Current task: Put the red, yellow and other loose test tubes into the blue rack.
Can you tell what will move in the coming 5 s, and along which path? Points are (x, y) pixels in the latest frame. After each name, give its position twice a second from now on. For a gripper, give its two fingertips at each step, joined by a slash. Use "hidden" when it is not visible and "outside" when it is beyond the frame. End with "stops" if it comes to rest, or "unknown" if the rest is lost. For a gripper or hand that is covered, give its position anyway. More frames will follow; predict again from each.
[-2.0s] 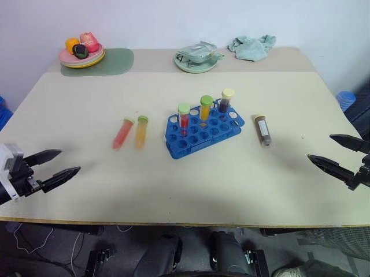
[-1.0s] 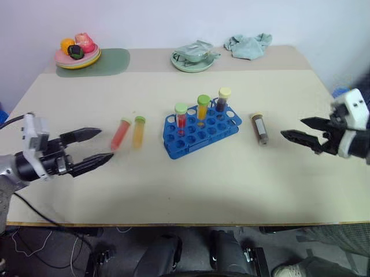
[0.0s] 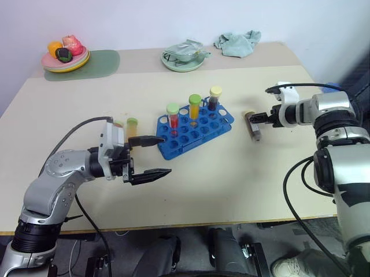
brown test tube with cream cap: (253, 126) (250, 125) (252, 111) (244, 93) (226, 99) (216, 103) (219, 104) (219, 106) (216, 112) (221, 114) (225, 113)
red test tube with pale green cap: (113, 136) (112, 137) (111, 137) (110, 137) (108, 137) (106, 138) (105, 139) (105, 139) (105, 139) (109, 138) (111, 136)
yellow test tube with green cap: (131, 134) (129, 134) (129, 134) (128, 135) (127, 135) (125, 136) (124, 137) (124, 137) (124, 137) (127, 136) (130, 134)
left gripper: (165, 140)/(172, 170) (163, 144)/(171, 174) (159, 144)/(168, 173) (154, 140)/(163, 168) (148, 137)/(158, 163) (139, 137)/(153, 162) (137, 137)/(151, 162) (138, 136)/(153, 161) (136, 132)/(152, 154) (112, 107)/(130, 115) (107, 109)/(109, 112)
right gripper: (251, 117)/(249, 120) (242, 117)/(239, 121) (246, 102)/(241, 105) (244, 82)/(235, 84) (233, 87)/(219, 88) (223, 91)/(210, 92) (227, 93)/(214, 93) (225, 95)/(213, 95) (227, 88)/(207, 94) (233, 87)/(216, 105) (236, 104)/(230, 131)

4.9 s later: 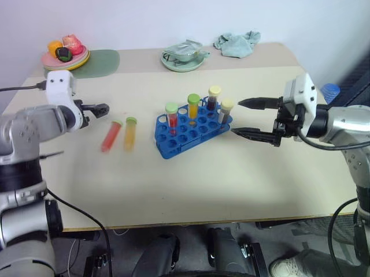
red test tube with pale green cap: (111, 136) (111, 135) (110, 134) (105, 130) (125, 140) (175, 123) (151, 80) (116, 111) (109, 122) (109, 122) (112, 123)
left gripper: (106, 107)/(109, 109) (108, 119)/(110, 123) (121, 123)/(125, 127) (112, 120)/(115, 124) (127, 129)/(134, 138) (176, 110)/(185, 121) (150, 70)/(157, 70) (118, 102)/(122, 104) (126, 105)/(130, 108) (140, 116)/(144, 121) (137, 122)/(141, 127)
right gripper: (238, 103)/(231, 130) (231, 107)/(227, 134) (232, 111)/(227, 138) (234, 112)/(229, 139) (238, 114)/(231, 140) (249, 120)/(237, 145) (254, 121)/(239, 146) (242, 119)/(230, 144) (242, 119)/(229, 143) (244, 119)/(231, 143) (248, 122)/(235, 145)

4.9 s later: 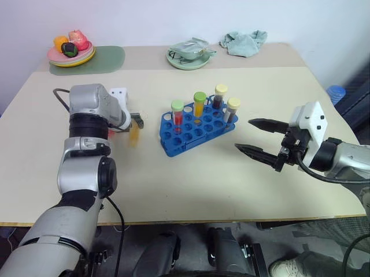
brown test tube with cream cap: (231, 112) (232, 112) (222, 111) (232, 113) stops
red test tube with pale green cap: (112, 123) hidden (103, 128) hidden hidden (111, 123) hidden hidden (113, 124) (112, 124) (111, 123)
yellow test tube with green cap: (135, 130) (133, 130) (136, 115) (183, 108) (203, 109) (215, 111) (213, 116) (211, 120) stops
left gripper: (138, 122)/(142, 127) (133, 122)/(136, 126) (142, 104)/(147, 106) (186, 91)/(195, 102) (205, 94)/(214, 103) (211, 90)/(222, 97) (187, 59)/(204, 62) (162, 28)/(185, 26) (130, 43)/(152, 39) (124, 76)/(138, 76) (118, 109)/(124, 112)
right gripper: (248, 121)/(234, 144) (250, 123)/(236, 147) (249, 122)/(235, 146) (262, 137)/(243, 157) (271, 139)/(248, 156) (276, 139)/(251, 154) (271, 136)/(248, 152) (266, 133)/(244, 149) (258, 131)/(239, 149) (251, 131)/(234, 149) (244, 131)/(229, 149)

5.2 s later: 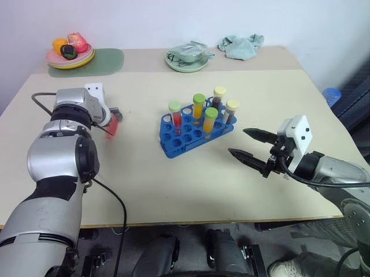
red test tube with pale green cap: (112, 123) (126, 116) (140, 109) (165, 113) (187, 118) (193, 121) (190, 122) (194, 122) (184, 128) (188, 131) (187, 131)
left gripper: (116, 115)/(121, 119) (128, 108)/(135, 112) (141, 100)/(148, 106) (165, 103)/(173, 112) (186, 108)/(195, 115) (191, 112)/(201, 118) (186, 114)/(197, 120) (192, 114)/(201, 121) (185, 115)/(203, 129) (183, 111)/(199, 132) (147, 132)/(161, 151)
right gripper: (243, 130)/(228, 149) (244, 130)/(228, 149) (244, 130)/(229, 148) (251, 138)/(234, 155) (261, 143)/(241, 159) (266, 147)/(245, 162) (272, 150)/(251, 166) (270, 152)/(250, 168) (271, 151)/(250, 167) (269, 148)/(249, 164) (277, 145)/(257, 160)

